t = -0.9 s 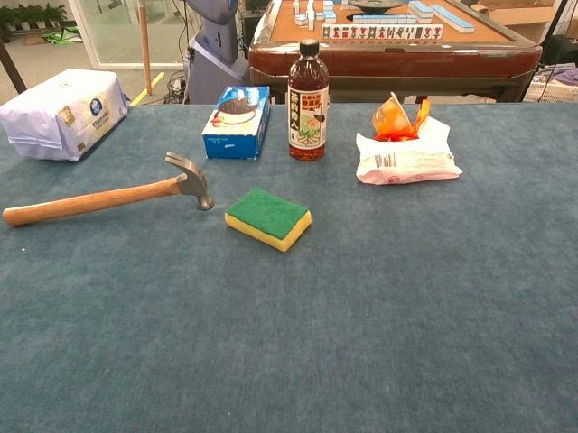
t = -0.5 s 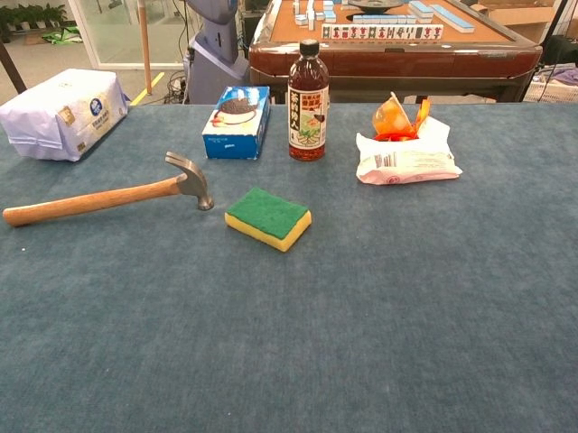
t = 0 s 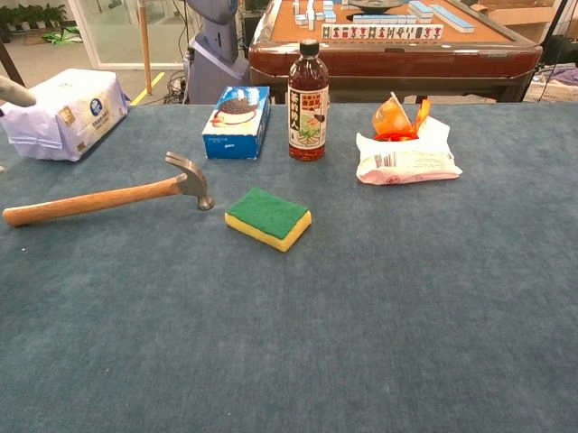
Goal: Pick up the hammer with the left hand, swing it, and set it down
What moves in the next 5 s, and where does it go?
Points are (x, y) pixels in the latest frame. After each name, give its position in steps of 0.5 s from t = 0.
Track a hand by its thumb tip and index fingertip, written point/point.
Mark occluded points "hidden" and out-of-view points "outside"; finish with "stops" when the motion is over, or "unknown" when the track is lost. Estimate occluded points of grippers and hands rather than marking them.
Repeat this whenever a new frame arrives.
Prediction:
wooden-handled claw hammer: (116, 196) (116, 196) (116, 196) (116, 196) (116, 196) (116, 196) (116, 196) (107, 192) (122, 169) (145, 124) (177, 152)
left robot hand: (4, 169)/(35, 102) (95, 200)/(126, 144) (124, 207)/(137, 172) (145, 206)/(141, 183) (149, 203)/(143, 183) (146, 199)/(144, 183) (138, 198)/(142, 181) (135, 194)/(144, 177) (155, 176)/(164, 156) (174, 132)/(185, 107) (199, 162)/(216, 141)

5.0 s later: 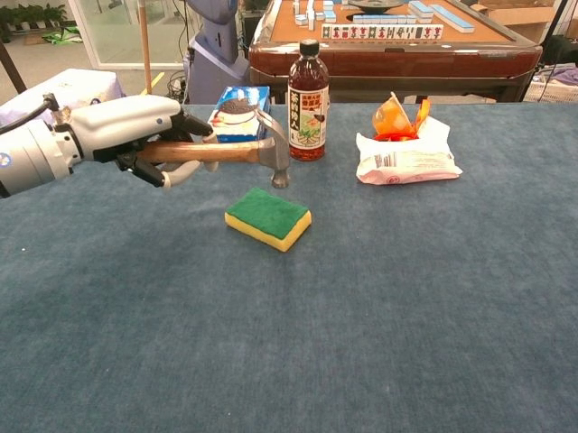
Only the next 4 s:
wooden-handled claw hammer: (177, 152) (183, 181) (167, 143) (164, 154) (180, 187) (129, 146) (100, 160) (102, 204) (103, 230)
left robot hand: (199, 162)/(216, 141) (202, 193)/(220, 171) (192, 152)/(208, 125) (191, 164)/(205, 141) (201, 198)/(219, 178) (161, 156)/(174, 136) (132, 169)/(145, 151) (97, 170)/(118, 124) (76, 171)/(101, 108)

